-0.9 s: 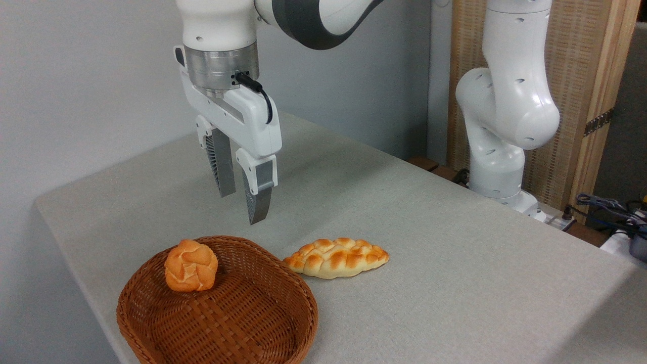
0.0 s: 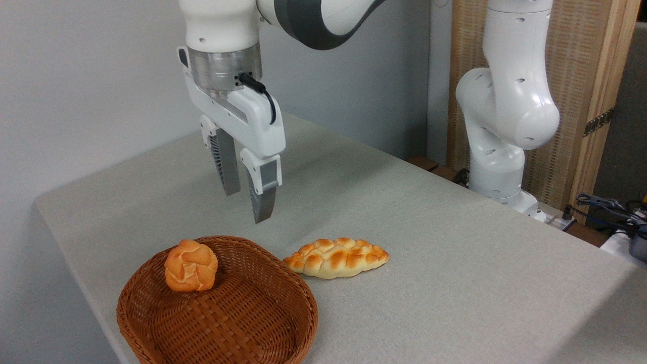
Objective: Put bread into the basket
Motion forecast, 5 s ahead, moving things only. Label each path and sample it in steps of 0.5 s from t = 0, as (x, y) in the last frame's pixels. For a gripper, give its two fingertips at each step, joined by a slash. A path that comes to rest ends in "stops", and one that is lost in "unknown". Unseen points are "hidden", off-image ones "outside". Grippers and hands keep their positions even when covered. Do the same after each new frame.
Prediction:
long braided bread: (336, 258) (336, 258) (336, 258) (336, 256) (326, 240) (313, 221) (293, 210) (243, 234) (213, 256) (211, 275) (209, 291)
robot gripper: (231, 193)/(262, 220) (290, 220)/(304, 248) (319, 238)/(328, 269) (327, 251)/(333, 275) (317, 237)/(322, 256) (304, 216)/(308, 233) (283, 204)/(289, 219) (235, 227)/(245, 243) (203, 239)/(220, 258) (195, 232)/(221, 258) (188, 226)/(221, 259)

